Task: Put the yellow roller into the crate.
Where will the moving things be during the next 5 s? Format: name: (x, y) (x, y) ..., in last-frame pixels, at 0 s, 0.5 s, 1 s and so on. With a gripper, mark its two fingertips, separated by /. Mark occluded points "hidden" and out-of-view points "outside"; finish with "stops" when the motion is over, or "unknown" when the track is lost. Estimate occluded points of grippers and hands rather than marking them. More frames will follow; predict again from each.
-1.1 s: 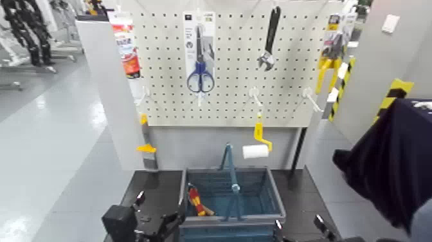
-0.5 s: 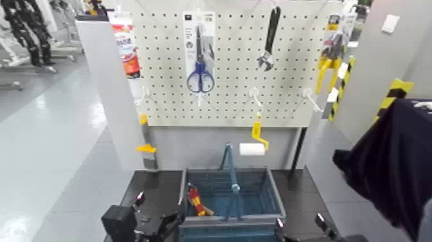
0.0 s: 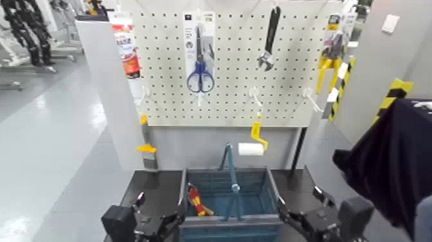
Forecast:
robot's left gripper: (145, 197)/(183, 203) (145, 197)/(183, 202) (145, 197)/(183, 202) (146, 196)/(183, 201) (147, 194)/(185, 199) (149, 192)/(186, 198) (151, 191)/(188, 197) (152, 190)/(189, 196) (151, 191)/(188, 197) (150, 192)/(187, 198) (149, 193)/(186, 199)
robot's right gripper: (280, 204)/(315, 192) (279, 182)/(310, 167) (277, 164)/(305, 148) (269, 156)/(295, 140) (259, 147)/(282, 131) (250, 143)/(272, 126) (249, 138)/(266, 124) (249, 132)/(254, 128) (250, 129)/(251, 128) stops

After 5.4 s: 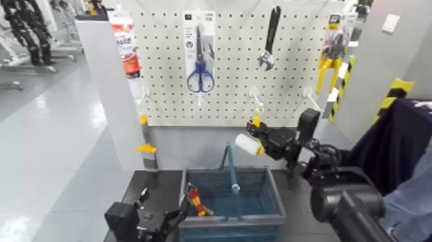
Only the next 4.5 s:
yellow paint roller: (252, 136) (258, 144) (264, 152) (262, 170) (256, 181) (253, 189) (252, 196) (252, 203) (252, 208) (252, 213)
robot's right gripper: (250, 125)/(250, 124) (257, 124)/(258, 124) (264, 135)/(264, 134) (261, 157)/(262, 157) (255, 171)/(255, 171) (248, 174)/(254, 173) (246, 177)/(266, 170) (256, 175)/(285, 167) (271, 176)/(305, 169) (277, 190)/(314, 184)

